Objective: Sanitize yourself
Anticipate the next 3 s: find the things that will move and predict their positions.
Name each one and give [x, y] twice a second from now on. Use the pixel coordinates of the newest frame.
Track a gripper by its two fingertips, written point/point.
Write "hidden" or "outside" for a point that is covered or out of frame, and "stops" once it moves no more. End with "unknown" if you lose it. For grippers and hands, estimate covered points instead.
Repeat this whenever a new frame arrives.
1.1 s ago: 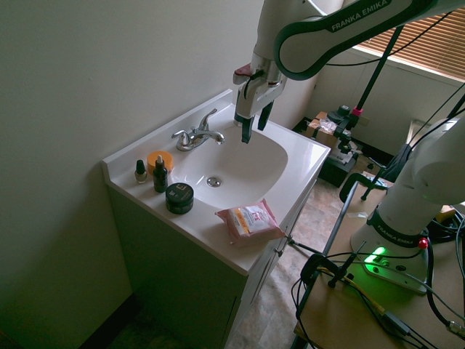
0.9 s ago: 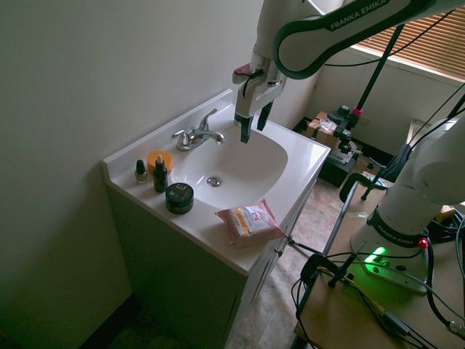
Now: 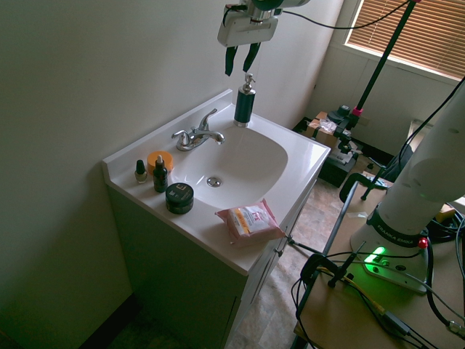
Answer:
robot gripper: [228, 76]/[245, 71] [241, 72]/[250, 71] [248, 71]/[251, 71] [249, 74]/[252, 74] [248, 78]/[251, 78] [245, 69]/[248, 69] [242, 81]/[246, 79]

